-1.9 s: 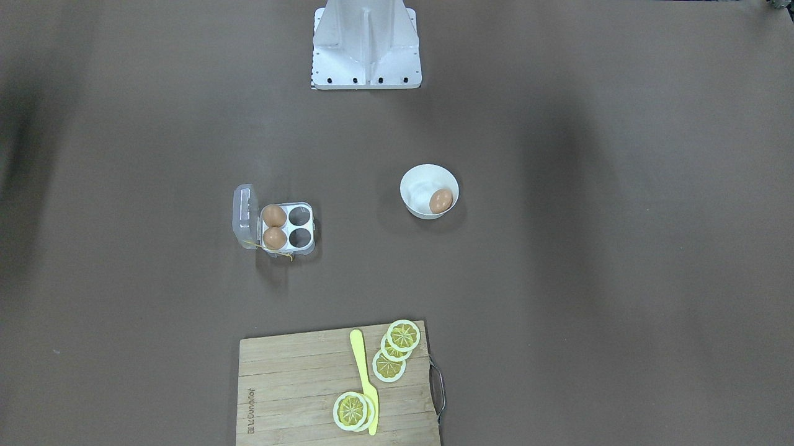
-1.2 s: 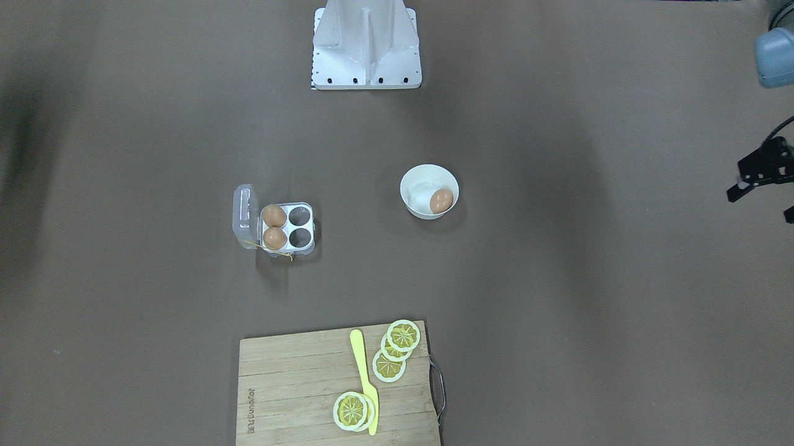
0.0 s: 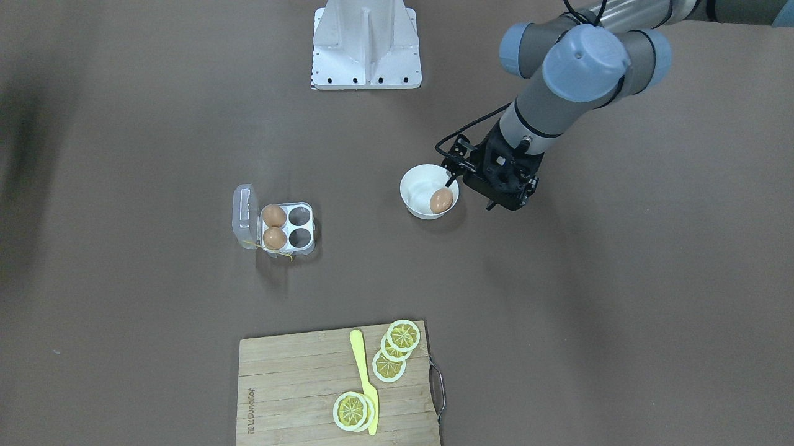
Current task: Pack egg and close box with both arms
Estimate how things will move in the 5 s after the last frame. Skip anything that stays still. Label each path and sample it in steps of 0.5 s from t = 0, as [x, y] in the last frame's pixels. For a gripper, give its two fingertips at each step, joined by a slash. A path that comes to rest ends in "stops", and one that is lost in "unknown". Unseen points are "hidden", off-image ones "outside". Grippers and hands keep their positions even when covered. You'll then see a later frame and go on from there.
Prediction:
robot's left gripper: [489, 208]/[451, 186] [453, 201]/[418, 182] [447, 210]/[417, 194] [446, 213]/[418, 198] [454, 210]/[425, 196] [454, 203]/[425, 187] [445, 195]/[417, 180] stops

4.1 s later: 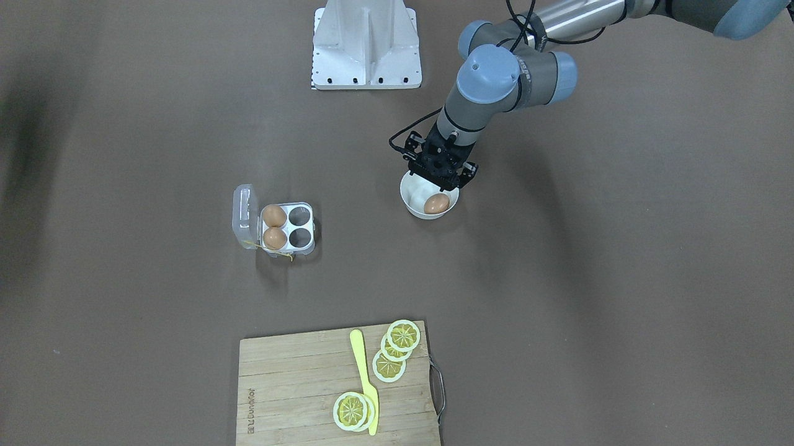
robot's left gripper: [439, 191]/[411, 176] [441, 193]/[413, 178] [441, 198]/[413, 183] [443, 203]/[415, 188] [444, 206]/[417, 191] [445, 208]/[418, 193] [445, 209]/[417, 194] [442, 210]/[419, 198] stops

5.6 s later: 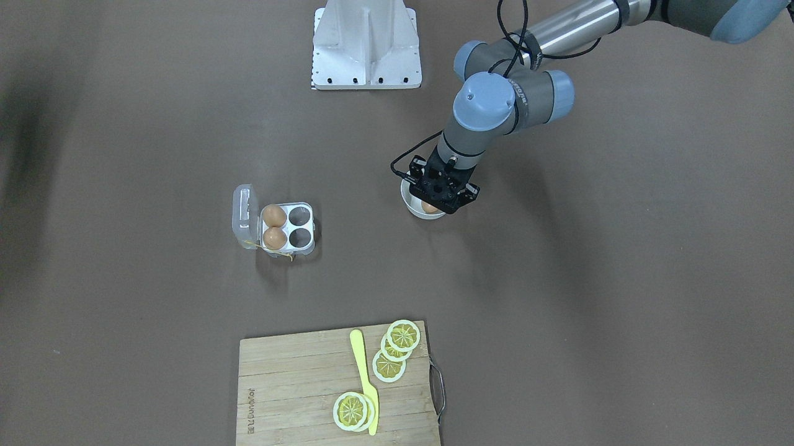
brown egg: [431, 204] [408, 197] [385, 190] hidden hidden hidden [302, 218] stops
robot's left gripper: [440, 209]/[421, 199] [443, 188]/[425, 177] [406, 190]/[386, 178] [347, 210]/[326, 196] [321, 220]/[300, 206] [313, 224]/[293, 211] [312, 228]/[293, 215] [304, 228]/[286, 214] [303, 228]/[285, 214] [311, 233]/[277, 205] [328, 236]/[290, 209]

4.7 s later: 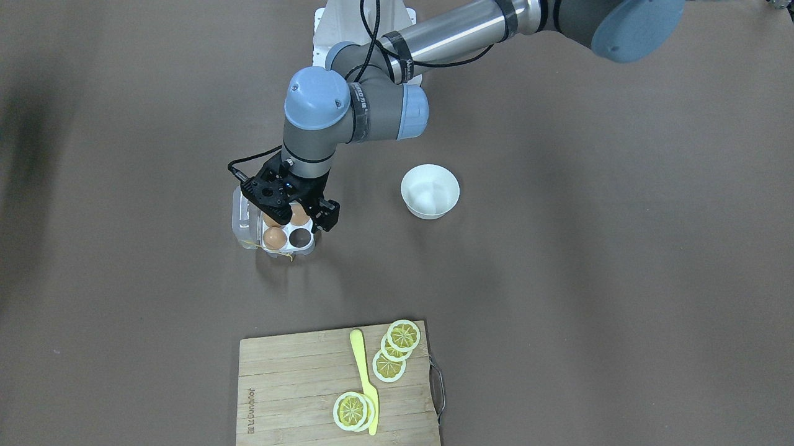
robot's left gripper: [311, 233]/[276, 205] [357, 237]/[315, 210] [509, 222]/[462, 198] [650, 187]/[597, 168] [758, 183]/[701, 169] outside/[753, 175] outside/[774, 182] outside/[786, 176] outside outside outside
robot's right gripper: outside outside outside outside outside [55, 217]/[55, 217] [130, 219]/[130, 219] [188, 230]/[188, 230] [224, 218]/[224, 218] [245, 213]/[245, 213] [273, 217]/[272, 217]

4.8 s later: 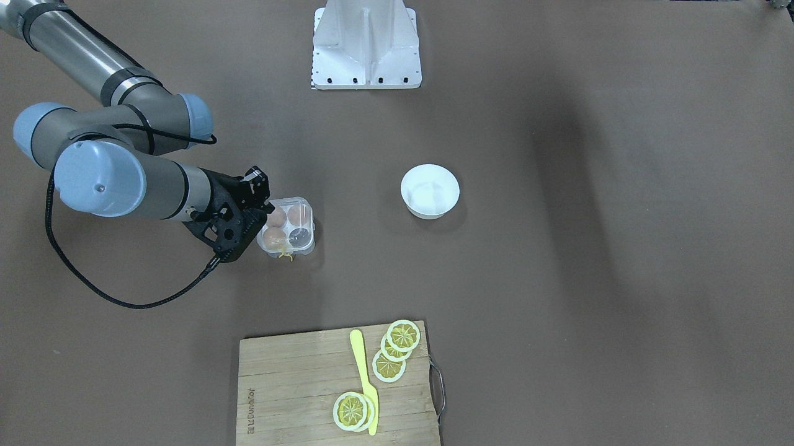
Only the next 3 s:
robot's right gripper: [267, 211]/[267, 211] [241, 245]/[229, 255] [85, 289]/[26, 316] outside outside outside outside

